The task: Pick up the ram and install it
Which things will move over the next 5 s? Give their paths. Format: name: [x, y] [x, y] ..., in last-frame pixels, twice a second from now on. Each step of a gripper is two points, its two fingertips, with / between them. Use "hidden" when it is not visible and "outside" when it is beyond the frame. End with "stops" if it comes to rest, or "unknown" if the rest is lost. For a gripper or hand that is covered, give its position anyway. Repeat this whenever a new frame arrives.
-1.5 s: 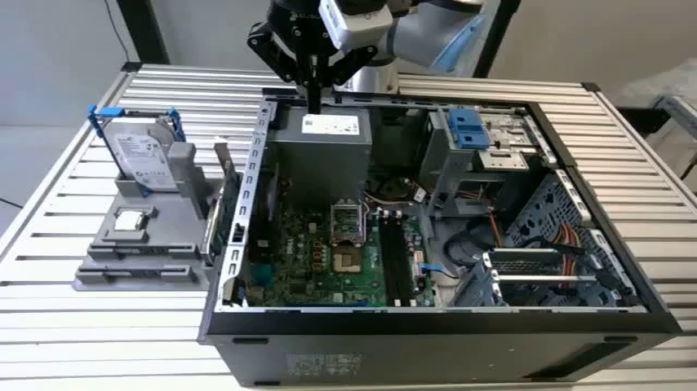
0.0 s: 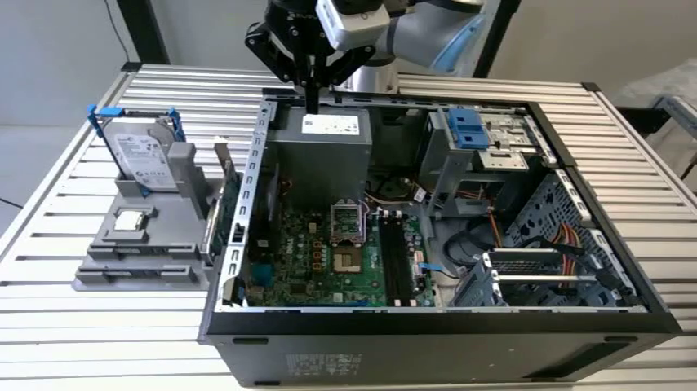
gripper: [313, 110]/[313, 110] [308, 110]/[308, 110] [302, 109]/[302, 109] [296, 109]/[296, 109] [292, 109]/[292, 109] [287, 109]/[287, 109] [282, 109]/[282, 109] [277, 109]/[277, 109] [271, 109]/[271, 109] [265, 108]/[265, 108] [259, 108]/[259, 108]

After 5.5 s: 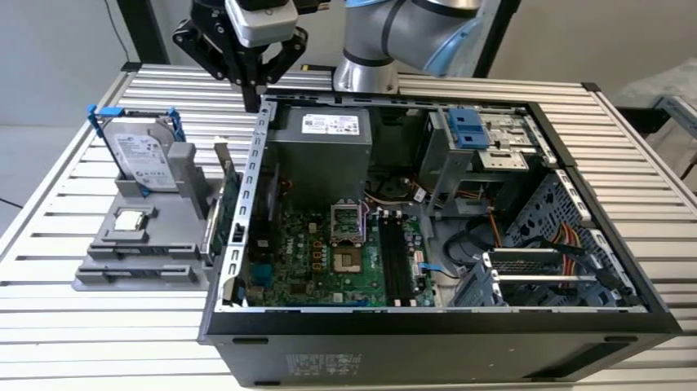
gripper: [256, 108]/[256, 108] [252, 108]/[252, 108] [248, 108]/[248, 108] [243, 108]/[243, 108] [238, 108]/[238, 108] [234, 108]/[234, 108] [229, 107]/[229, 107] [224, 107]/[224, 107] [220, 107]/[220, 107] [215, 107]/[215, 107] [211, 107]/[211, 107]

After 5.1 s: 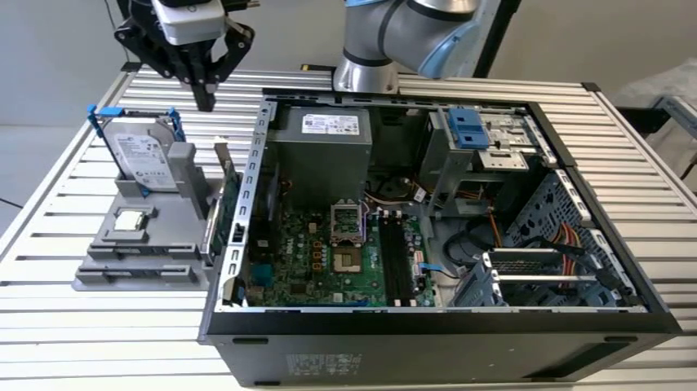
gripper: [210, 107]/[210, 107] [205, 107]/[205, 107] [201, 107]/[201, 107] [196, 106]/[196, 106] [191, 106]/[191, 106] [186, 106]/[186, 106] [181, 106]/[181, 106] [175, 106]/[175, 106] [170, 106]/[170, 106] [165, 105]/[165, 105] [159, 105]/[159, 105]

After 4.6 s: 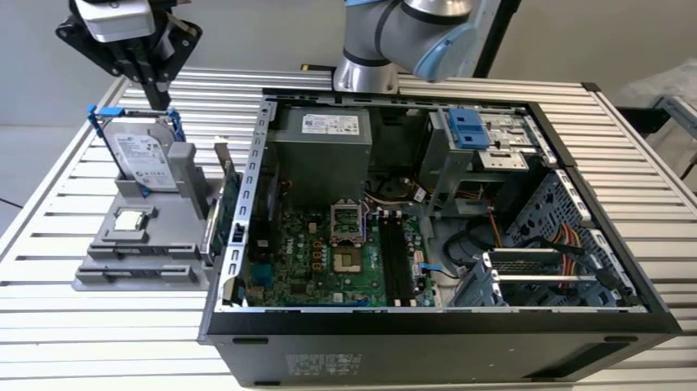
gripper: [164, 105]/[164, 105] [158, 105]/[158, 105] [151, 105]/[151, 105] [142, 105]/[142, 105] [132, 105]/[132, 105] [123, 104]/[123, 104] [117, 104]/[117, 104] [113, 104]/[113, 104] [112, 104]/[112, 104] stops

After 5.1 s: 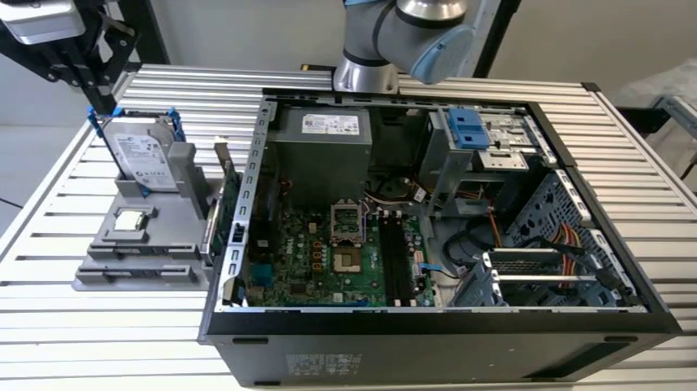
gripper: [109, 109]/[109, 109] [107, 112]/[107, 112] [104, 115]/[104, 115] [101, 118]/[101, 118] [98, 121]/[98, 121] [94, 124]/[94, 124] [91, 128]/[91, 128] [87, 131]/[87, 131] [84, 133]/[84, 133] [81, 135]/[81, 135] [78, 139]/[78, 139]

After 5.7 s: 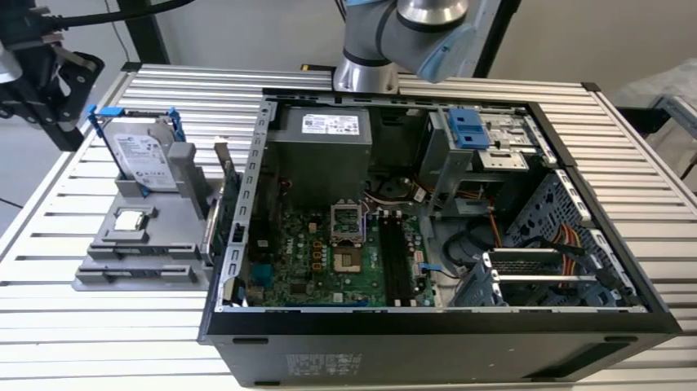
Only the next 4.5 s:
gripper: [75, 145]/[75, 145] [72, 149]/[72, 149] [70, 153]/[70, 153] [67, 157]/[67, 157] [65, 160]/[65, 160] stops

